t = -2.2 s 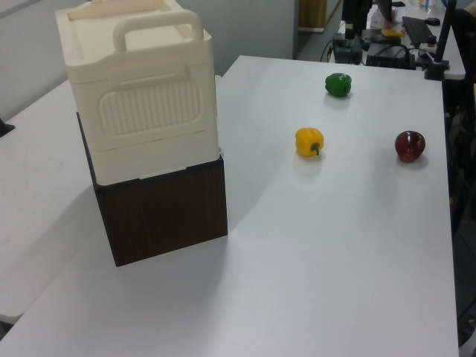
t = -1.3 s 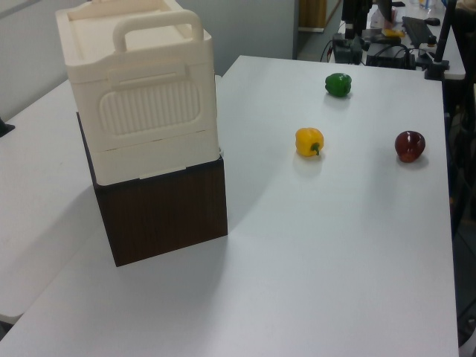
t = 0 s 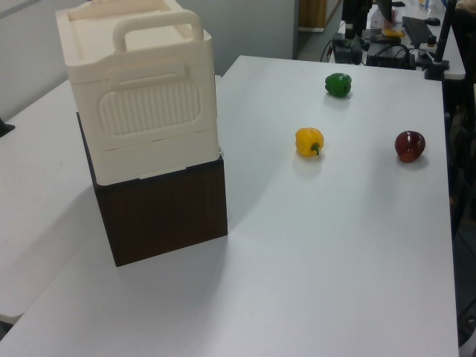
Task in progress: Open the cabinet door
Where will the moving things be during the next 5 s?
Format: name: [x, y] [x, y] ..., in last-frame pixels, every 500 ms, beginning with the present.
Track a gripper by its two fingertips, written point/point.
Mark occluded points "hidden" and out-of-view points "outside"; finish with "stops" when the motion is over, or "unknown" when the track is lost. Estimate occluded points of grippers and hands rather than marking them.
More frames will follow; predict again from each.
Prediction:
gripper: [363, 30]/[351, 39] [362, 31]/[350, 40] [322, 42]/[317, 53] [280, 58]/[279, 69] [247, 72]/[247, 86] [232, 75]/[234, 90] [222, 87]/[223, 93] [218, 90]/[219, 97] stops

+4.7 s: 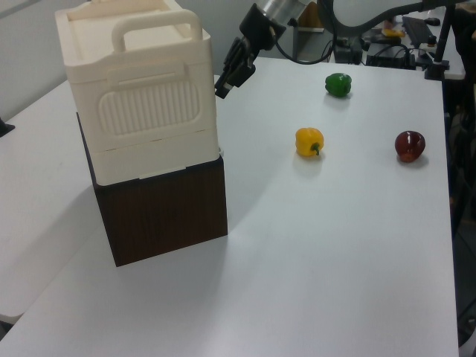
cream plastic cabinet door: hidden hidden hidden hidden hidden hidden hidden hidden [195, 72] [211, 69] [221, 57]
gripper: [218, 89]/[219, 96] [229, 87]/[231, 94] [226, 88]/[227, 94] [217, 94]/[218, 101] [217, 94]/[218, 101] [215, 96]/[216, 103] [214, 96]/[215, 103] [210, 94]/[211, 97] [214, 94]/[215, 97] [246, 86]/[246, 88] [294, 63]/[294, 68]

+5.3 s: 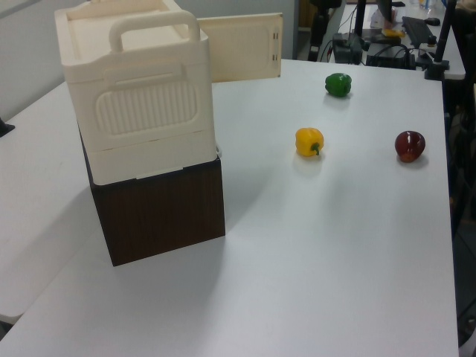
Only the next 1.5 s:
cream plastic cabinet door: [228, 49] [219, 43] stops
gripper: [316, 52]/[314, 62] [347, 40]/[340, 48] stops

